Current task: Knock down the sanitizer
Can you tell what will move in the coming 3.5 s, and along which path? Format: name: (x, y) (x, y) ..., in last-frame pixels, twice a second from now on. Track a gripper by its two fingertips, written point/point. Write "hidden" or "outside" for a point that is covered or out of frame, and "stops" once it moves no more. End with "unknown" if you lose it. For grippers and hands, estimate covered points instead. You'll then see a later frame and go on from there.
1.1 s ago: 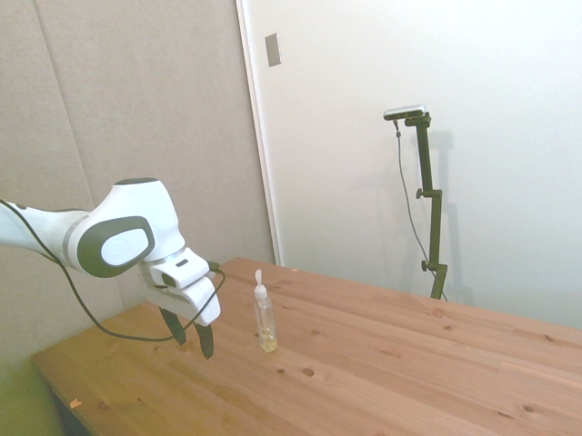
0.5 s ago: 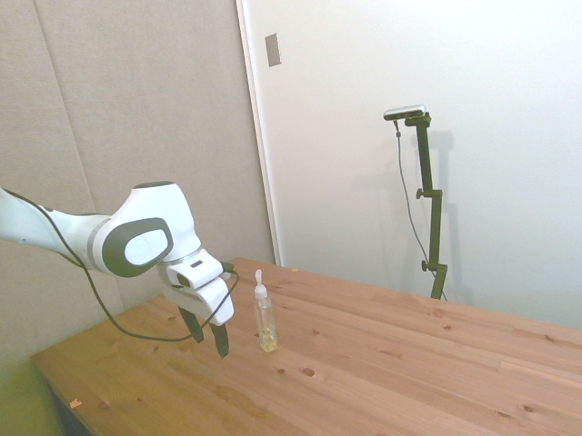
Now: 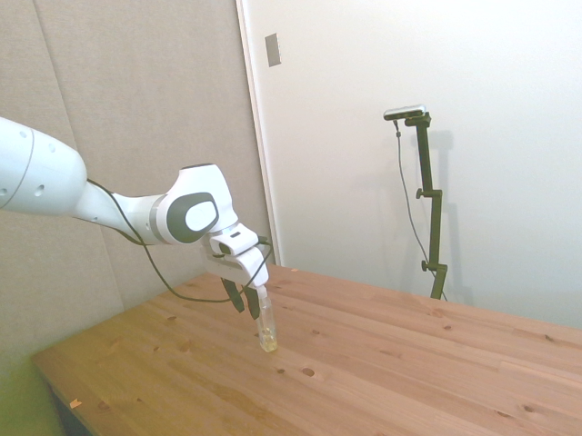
clear sanitizer pump bottle: (265, 317) (280, 319) (295, 322) (307, 323) stops
gripper: (256, 315)/(239, 307) (263, 305)/(256, 302) (280, 302)/(280, 302) (300, 297)/(300, 297) (294, 301)/(294, 301) (261, 308)/(261, 308) (252, 306)/(251, 306) (255, 310)/(245, 306)

